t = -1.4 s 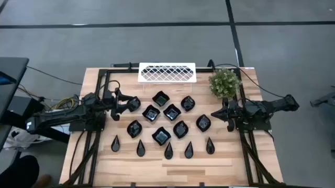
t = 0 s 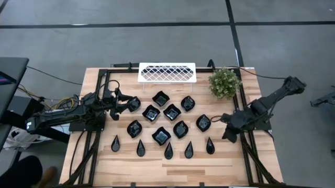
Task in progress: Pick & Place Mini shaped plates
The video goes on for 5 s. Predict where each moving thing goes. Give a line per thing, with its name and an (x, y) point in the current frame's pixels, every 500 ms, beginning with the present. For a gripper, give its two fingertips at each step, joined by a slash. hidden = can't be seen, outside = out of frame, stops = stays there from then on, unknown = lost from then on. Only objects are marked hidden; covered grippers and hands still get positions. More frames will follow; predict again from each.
black teardrop mini plate: (210, 147) (210, 147) (210, 147) (210, 147) (210, 147) (210, 146) (209, 147) (202, 146) (191, 125) (186, 103) (185, 84)
robot's right gripper: (222, 140)/(222, 140) (218, 144)/(218, 144) (214, 146)/(216, 144) (211, 146)/(213, 144) (211, 146)/(213, 144) (211, 145)/(212, 145) (210, 146)/(210, 146) (201, 142)/(201, 142) (191, 123)/(191, 123) (187, 93)/(187, 93) (188, 71)/(188, 71)

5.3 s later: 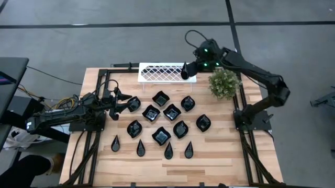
robot's right gripper: (186, 68)/(186, 68) (189, 70)/(189, 70) (190, 70)/(190, 70) (190, 71)/(190, 71) (190, 70)/(190, 70) (192, 66)/(192, 66) (197, 69)/(197, 69) (197, 90)/(197, 90) (200, 107)/(200, 107) (201, 122)/(201, 122) (192, 88)/(192, 88)

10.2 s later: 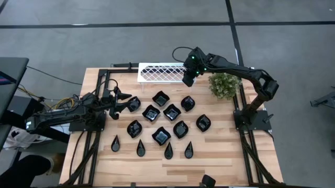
robot's right gripper: (182, 76)/(182, 76) (183, 77)/(183, 77) (182, 79)/(182, 79) (181, 76)/(181, 76) (183, 73)/(183, 73) (192, 80)/(192, 80) (206, 104)/(206, 104) (209, 123)/(209, 123) (199, 142)/(199, 142) (198, 150)/(199, 147) (192, 152)/(194, 148)

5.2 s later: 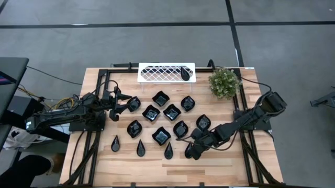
black teardrop mini plate: (189, 151) (189, 151) (189, 151) (191, 149) (189, 150) (188, 138) (187, 108) (186, 79) (183, 70) (184, 72) (185, 73)
robot's right gripper: (191, 152)/(194, 149) (191, 152)/(193, 148) (190, 151)/(193, 148) (191, 150)/(192, 149) (190, 150)/(191, 150) (188, 142)/(188, 142) (186, 104)/(186, 104) (187, 73)/(187, 73) (183, 67)/(183, 67) (186, 69)/(186, 69) (185, 70)/(185, 70)

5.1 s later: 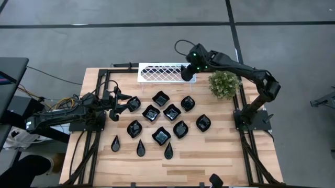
robot's left gripper: (132, 97)/(131, 104) (132, 97)/(131, 104) (132, 97)/(131, 104) (132, 97)/(131, 104) (131, 97)/(131, 104) (131, 97)/(131, 104) (131, 97)/(131, 104) (131, 97)/(131, 103) (131, 95)/(130, 102) (127, 95)/(126, 103) (144, 115)/(141, 122)
robot's right gripper: (185, 69)/(185, 69) (185, 69)/(185, 69) (185, 69)/(185, 69) (184, 69)/(184, 69) (182, 69)/(183, 68) (179, 77)/(180, 75) (175, 90)/(175, 89) (195, 85)/(196, 84) (210, 94)/(210, 93) (214, 100)/(214, 99) (216, 99)/(216, 98)

